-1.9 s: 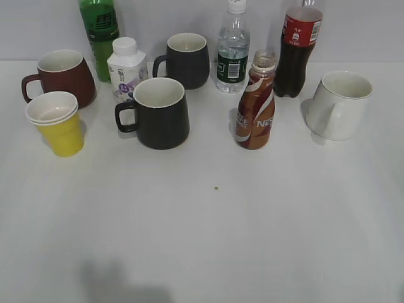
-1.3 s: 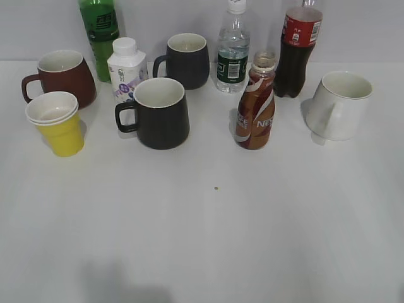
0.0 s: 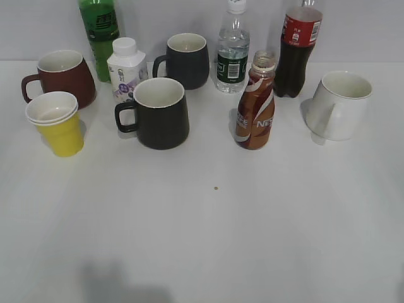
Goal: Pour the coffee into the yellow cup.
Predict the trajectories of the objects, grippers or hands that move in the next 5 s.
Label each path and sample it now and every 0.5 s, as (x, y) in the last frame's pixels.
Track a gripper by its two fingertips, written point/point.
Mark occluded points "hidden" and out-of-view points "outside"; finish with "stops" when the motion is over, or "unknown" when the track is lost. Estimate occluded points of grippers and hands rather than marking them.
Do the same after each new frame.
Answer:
yellow paper cup: (57, 122) (57, 122) (57, 122) (57, 122) (58, 121) (62, 116) (66, 111) (85, 131) (104, 150) (124, 160) (145, 156)
robot's left gripper: outside outside outside (21, 132)/(60, 136) (40, 132)/(76, 136) (55, 121)/(88, 125) (63, 113)/(85, 116) (67, 143)/(88, 149) (110, 163)/(126, 178) (133, 148)/(147, 164) (154, 156)/(167, 173)
robot's right gripper: outside outside outside (354, 95)/(397, 89) (339, 99)/(381, 92) (339, 99)/(381, 92) (332, 106)/(373, 98) (265, 125)/(299, 111) (241, 126)/(272, 115) (229, 112)/(256, 105) (232, 104)/(256, 92)

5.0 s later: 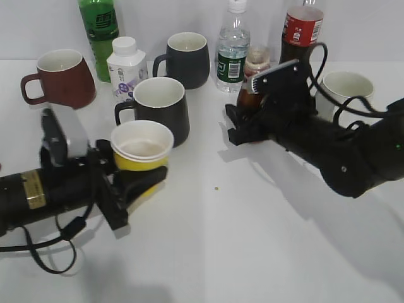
yellow paper cup: (143, 157) (175, 147) (193, 141) (187, 144) (188, 150) (189, 157) (189, 162) stops
brown Nescafe coffee bottle: (254, 99) (250, 86) (245, 73) (235, 75) (233, 76) stops
robot's left gripper: (151, 154)/(163, 172) (202, 141)/(214, 161) (201, 139)/(213, 159) (194, 143)/(207, 162) (196, 146)/(208, 166) (197, 159)/(208, 180) stops
robot's right gripper: (231, 107)/(256, 96) (220, 90)/(238, 61) (220, 79)/(232, 46) (216, 83)/(222, 49) (216, 83)/(221, 50) (216, 82)/(220, 49) (217, 81)/(220, 48) (217, 81)/(219, 48) (217, 80)/(218, 48) (217, 80)/(218, 48) (217, 88)/(220, 56)

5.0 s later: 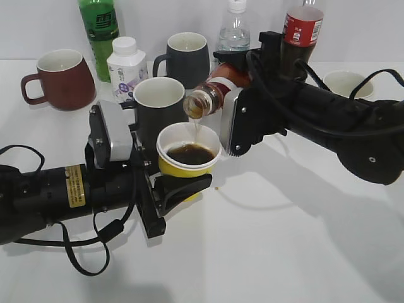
yellow paper cup: (188, 160) (181, 140) (135, 107) (85, 79) (67, 76) (73, 92) (79, 107) (77, 112) (73, 113) stops
brown Nescafe coffee bottle: (233, 80) (239, 77) (255, 58) (264, 63) (268, 66) (268, 66) (268, 66) (266, 72) (263, 83) (261, 96) (263, 99)
robot's left gripper: (196, 158)/(207, 179) (190, 138)/(203, 158) (146, 106)/(164, 118) (90, 72)/(114, 78) (42, 85)/(68, 87) (65, 118)/(86, 123) (81, 113)/(101, 118) (76, 118)/(105, 125) (61, 127)/(93, 133) (55, 140)/(87, 145) (37, 142)/(71, 145)
robot's right gripper: (217, 89)/(220, 56) (220, 82)/(238, 52) (232, 71)/(259, 55) (243, 77)/(271, 67) (243, 77)/(271, 68) (243, 77)/(271, 68) (243, 78)/(271, 68) (243, 78)/(271, 68) (240, 94)/(266, 85) (237, 107)/(263, 99) (240, 114)/(272, 107)

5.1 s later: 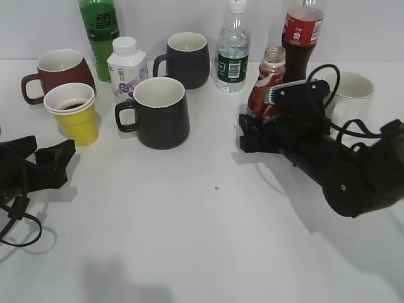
robot's left gripper: (35, 143)/(69, 145) (27, 166)/(60, 164) (7, 196)/(46, 193) outside outside stops
robot's right gripper: (244, 119)/(276, 112) (251, 127)/(283, 120) (260, 157)/(293, 149) (303, 214)/(339, 200) outside outside stops

